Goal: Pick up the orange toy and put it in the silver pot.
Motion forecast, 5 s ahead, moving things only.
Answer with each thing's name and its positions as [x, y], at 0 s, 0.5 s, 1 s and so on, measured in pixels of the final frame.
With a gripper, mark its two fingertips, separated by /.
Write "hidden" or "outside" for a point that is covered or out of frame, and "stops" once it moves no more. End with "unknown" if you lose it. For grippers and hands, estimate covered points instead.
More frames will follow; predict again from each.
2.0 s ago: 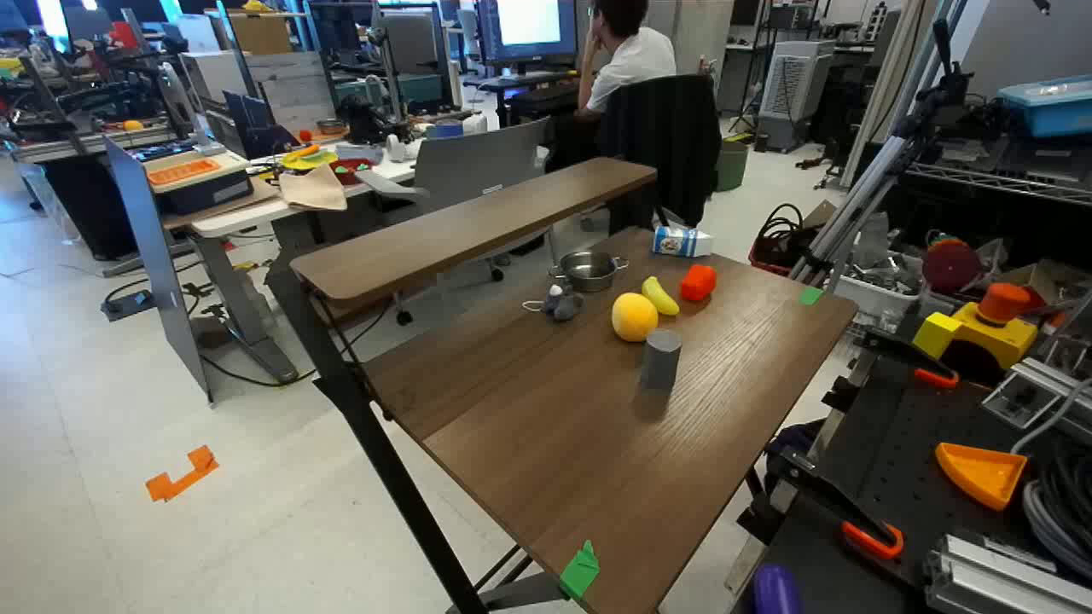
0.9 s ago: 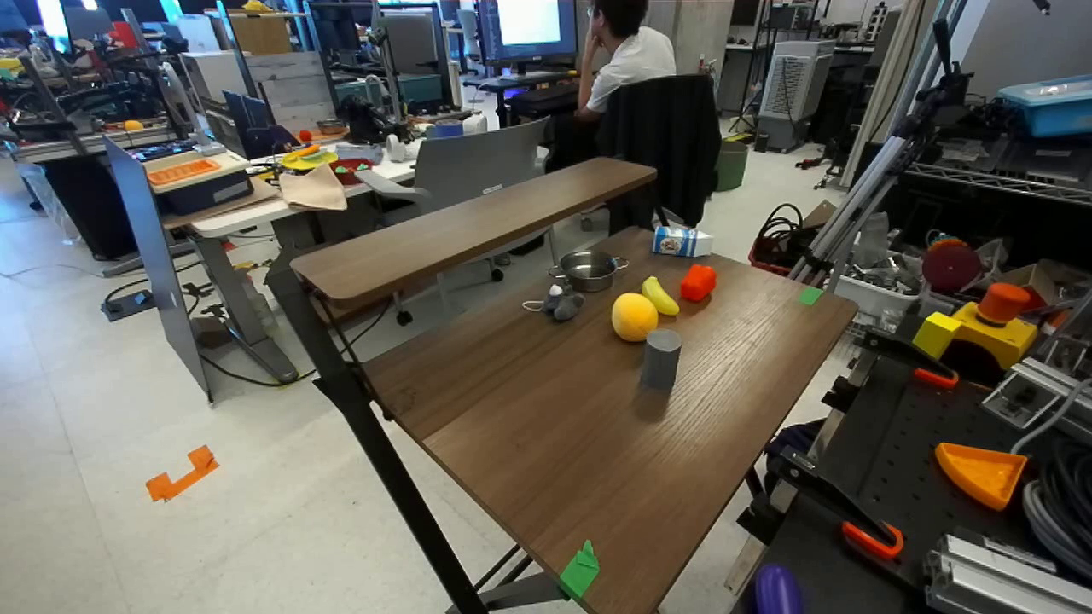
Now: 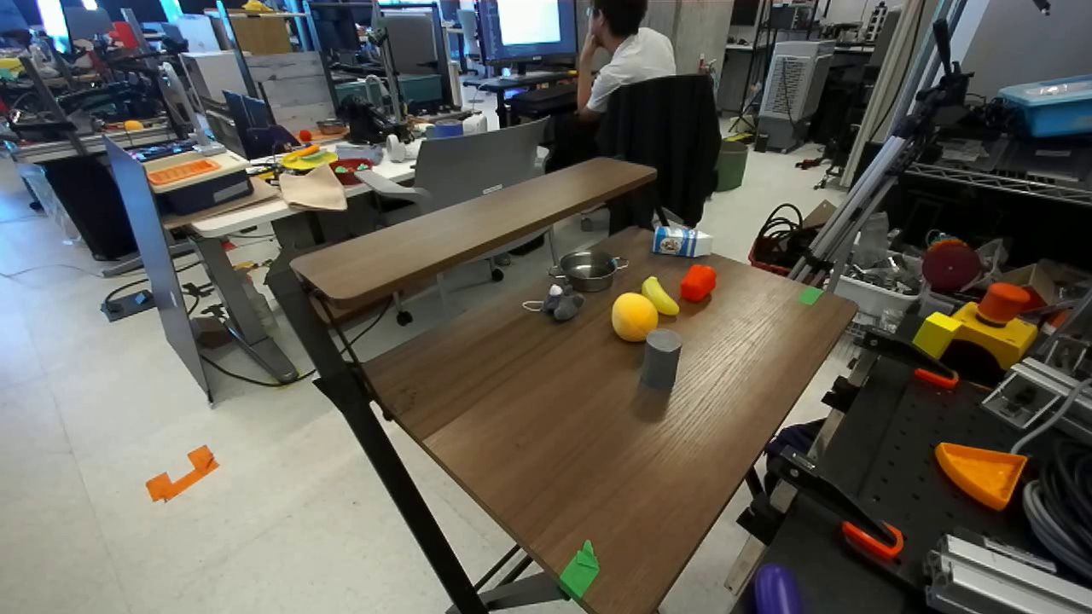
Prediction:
gripper: outside [874, 2]/outside [822, 76]/[775, 19] [776, 141]/[727, 95] [748, 202]/[700, 165] [730, 251]/[686, 219] [747, 263]/[704, 236] [746, 278]/[700, 254] [736, 285]/[690, 262] [722, 291]/[678, 268] [712, 291]/[673, 271]

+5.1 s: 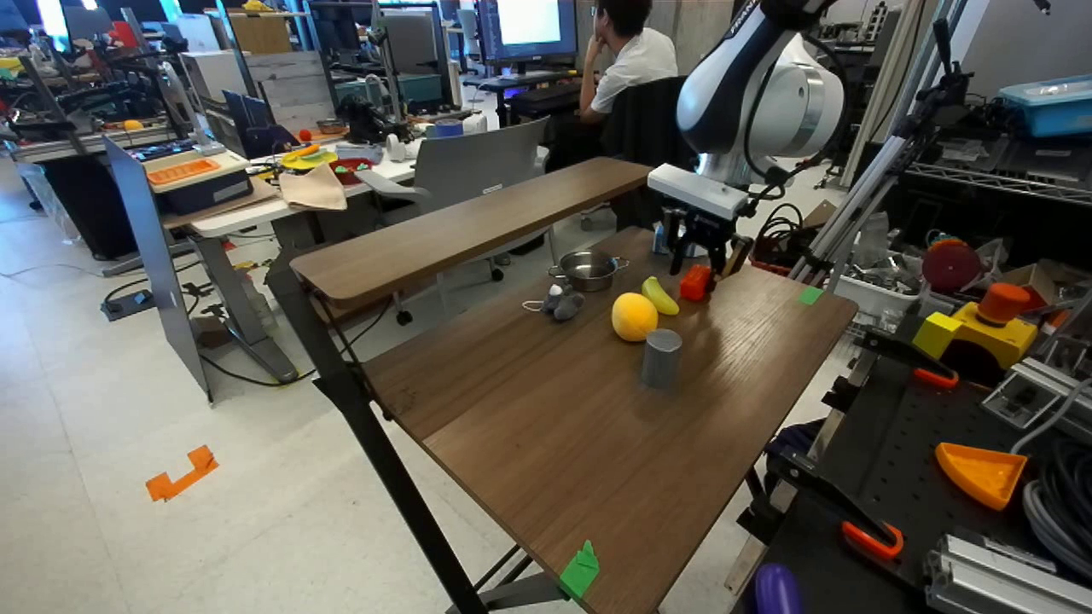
orange toy bell pepper: [696, 283] [687, 261] [670, 242] [644, 227] [618, 213] [597, 222] [601, 232] [607, 241] [606, 250] [604, 258] [601, 265]
gripper: [709, 291]/[676, 275] [703, 284]/[680, 274] [679, 234]/[654, 223] [647, 220]/[620, 208] [628, 225]/[602, 214] [607, 233]/[581, 222] [612, 241]/[587, 230] [616, 250]/[592, 240] [609, 259]/[585, 249] [608, 265]/[584, 254] [624, 274]/[579, 256]

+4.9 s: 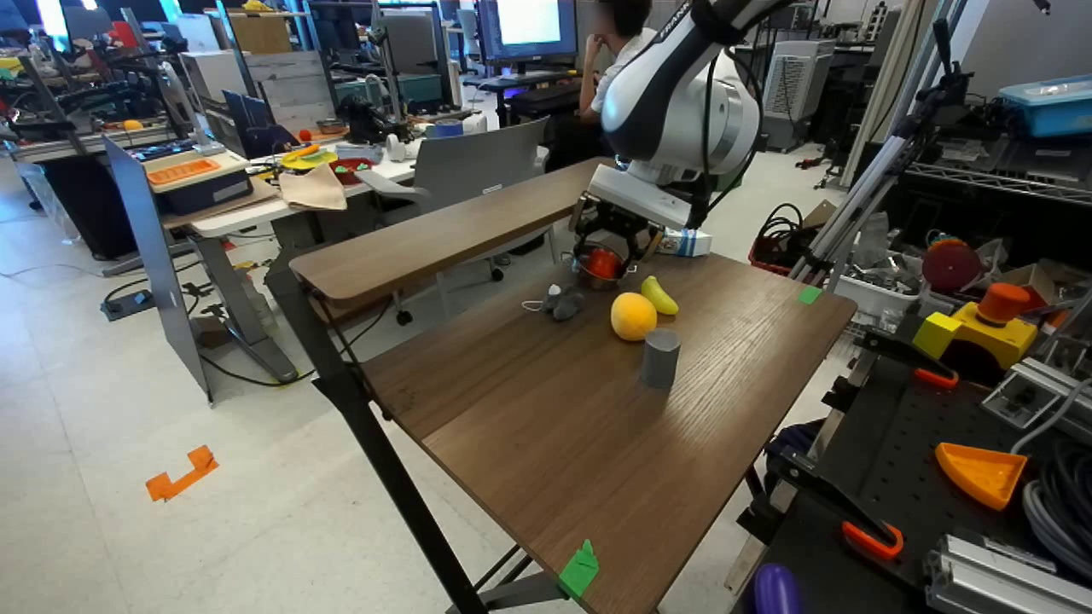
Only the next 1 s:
gripper: [620, 272]/[580, 256] [626, 274]/[579, 255] [626, 234]/[578, 212]

